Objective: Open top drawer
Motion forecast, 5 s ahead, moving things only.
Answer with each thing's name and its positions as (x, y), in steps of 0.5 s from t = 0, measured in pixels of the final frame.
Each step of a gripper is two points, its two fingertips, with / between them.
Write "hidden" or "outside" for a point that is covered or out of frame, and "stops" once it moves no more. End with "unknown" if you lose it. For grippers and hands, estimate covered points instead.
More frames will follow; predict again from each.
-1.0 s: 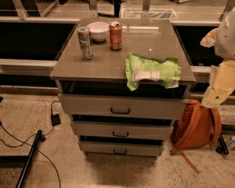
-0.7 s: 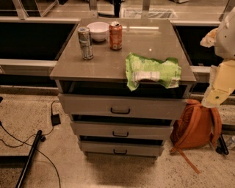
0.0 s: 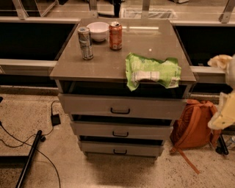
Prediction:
white robot gripper with yellow fingers: (209, 64)/(209, 126) (199, 74)/(201, 134) (190, 85)/(192, 142) (181, 96)/(183, 148) (172, 106)/(173, 153) (169, 100)/(168, 146) (165, 98)/(164, 142) (162, 96)/(160, 138) (158, 94)/(156, 134) (156, 95)/(154, 129) (156, 98)/(153, 124)

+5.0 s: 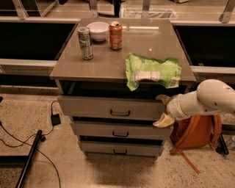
gray drawer with black handle: (122, 102) (121, 107) (121, 111) (121, 112) (121, 112) (121, 112) (121, 112) (120, 115) (120, 123) (120, 122) (120, 121)
white robot gripper with yellow fingers: (156, 98)/(153, 124) (156, 106)/(156, 129) (157, 114)/(160, 138) (158, 117)/(166, 148) (157, 111)/(169, 153) (153, 107)/(166, 154) (151, 113)/(159, 151) (151, 122)/(155, 147) (153, 136)/(155, 147) (156, 128)/(161, 144) (153, 108)/(167, 151)

